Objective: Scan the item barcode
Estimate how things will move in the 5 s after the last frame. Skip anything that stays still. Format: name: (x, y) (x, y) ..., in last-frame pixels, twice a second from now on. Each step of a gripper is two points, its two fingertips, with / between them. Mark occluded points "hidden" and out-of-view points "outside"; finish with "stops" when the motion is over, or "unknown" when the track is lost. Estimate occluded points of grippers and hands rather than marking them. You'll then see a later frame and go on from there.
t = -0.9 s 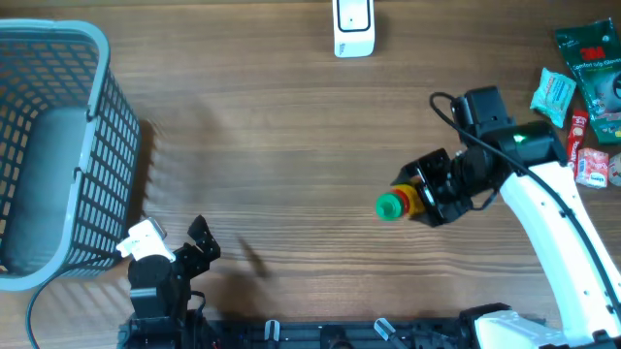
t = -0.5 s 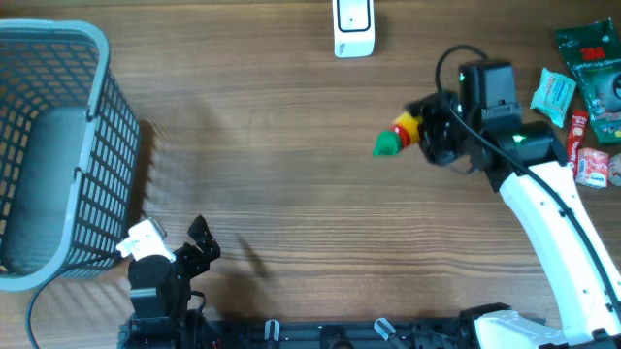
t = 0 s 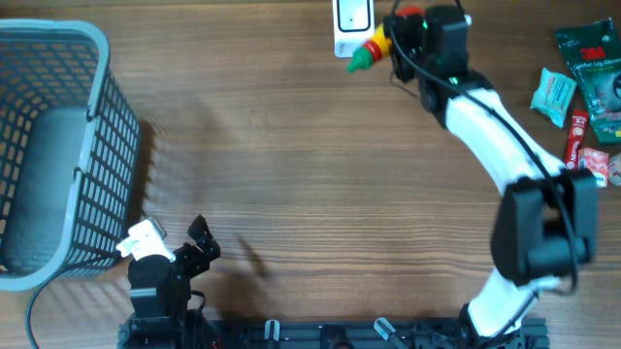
red sauce bottle with green cap: (387, 38) (394, 33) (438, 39) (567, 82) (589, 107) stops
green 3M gloves packet: (599, 80) (599, 80) (599, 80) hidden (596, 68) stops
robot's right gripper: (384, 15)/(391, 39) outside/(365, 11) (452, 11)/(458, 36) (574, 95)/(574, 124) outside (597, 120)/outside (542, 136)/outside (449, 186)/(509, 162) (436, 183)/(480, 176) stops

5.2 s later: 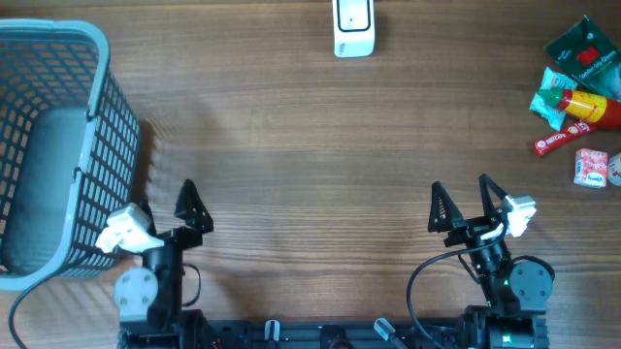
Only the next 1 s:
robot's left gripper: (145, 197)/(189, 181) (157, 190)/(203, 181) (158, 189)/(206, 182)

